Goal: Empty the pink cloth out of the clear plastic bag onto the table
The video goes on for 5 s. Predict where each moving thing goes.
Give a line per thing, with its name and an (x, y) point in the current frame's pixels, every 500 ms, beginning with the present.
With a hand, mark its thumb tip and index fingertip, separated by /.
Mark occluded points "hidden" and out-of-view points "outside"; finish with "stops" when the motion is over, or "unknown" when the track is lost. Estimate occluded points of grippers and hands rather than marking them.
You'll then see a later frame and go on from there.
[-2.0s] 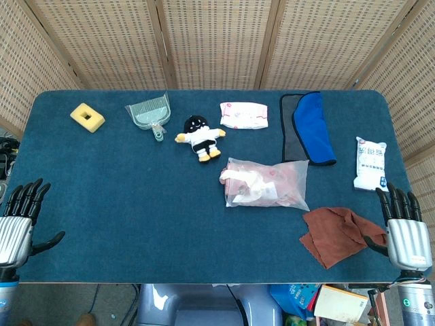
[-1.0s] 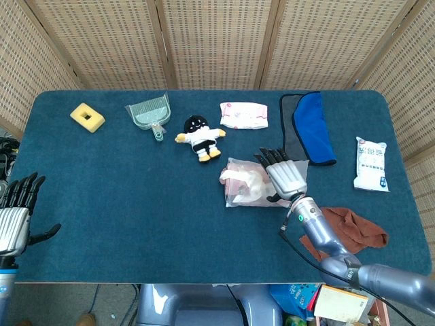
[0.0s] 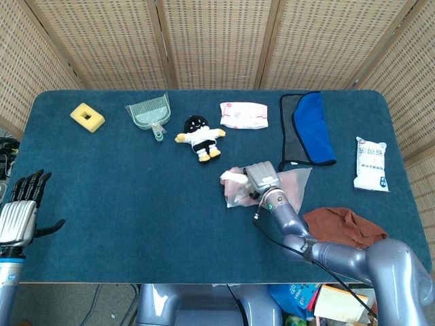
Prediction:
pink floral cloth: (261, 186) (240, 189) (213, 188) (209, 185) (210, 186) (208, 185) (207, 181) (211, 174) (216, 173) (217, 173) (219, 173)
clear plastic bag: (266, 188) (245, 190) (219, 190) (215, 188) (217, 189) (215, 189) (213, 184) (216, 177) (220, 175) stops
left robot hand: (65, 221)/(50, 173) (87, 205)/(82, 159) (134, 190)/(143, 156) (169, 191)/(179, 163) (175, 195)/(187, 163) (177, 190)/(187, 164) (185, 184)/(189, 162) (194, 173)/(198, 154) (202, 173)/(206, 154) (205, 173)/(210, 155) (209, 175)/(214, 157)
right robot hand: (251, 196)/(243, 171) (230, 196)/(224, 171) (206, 194)/(198, 168) (201, 192)/(194, 165) (201, 192)/(194, 165) (204, 194)/(195, 164) (232, 198)/(215, 154) (292, 203)/(274, 162) (289, 201)/(269, 181) (266, 199)/(250, 199) (246, 204)/(230, 210)

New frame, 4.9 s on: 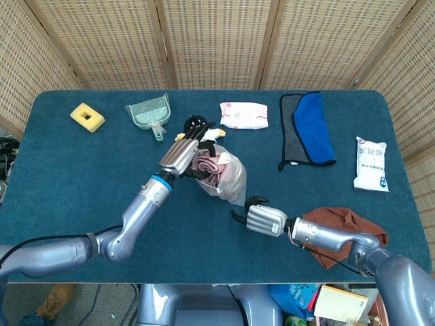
pink floral cloth: (219, 173) (220, 173) (222, 173) (223, 175) (226, 177) (227, 180) (228, 178) (203, 157) (133, 132) (104, 144) (104, 154)
clear plastic bag: (222, 175) (223, 175) (224, 175) (226, 176) (229, 178) (230, 181) (236, 179) (256, 165) (268, 162) (261, 155) (258, 157)
left robot hand: (209, 175)/(213, 156) (210, 176)/(215, 158) (214, 178)/(217, 160) (215, 180)/(218, 161) (215, 183)/(219, 164) (216, 186)/(219, 168) (213, 180)/(216, 160) (182, 150)/(184, 126) (126, 124)/(122, 101) (93, 134)/(90, 102) (67, 160)/(52, 114)
right robot hand: (247, 204)/(232, 211) (240, 202)/(226, 206) (240, 198)/(230, 201) (241, 196)/(233, 200) (244, 194)/(236, 200) (245, 194)/(238, 200) (252, 192)/(247, 197) (281, 180)/(276, 184) (300, 178)/(295, 182) (300, 173)/(291, 175) (314, 183)/(305, 169)

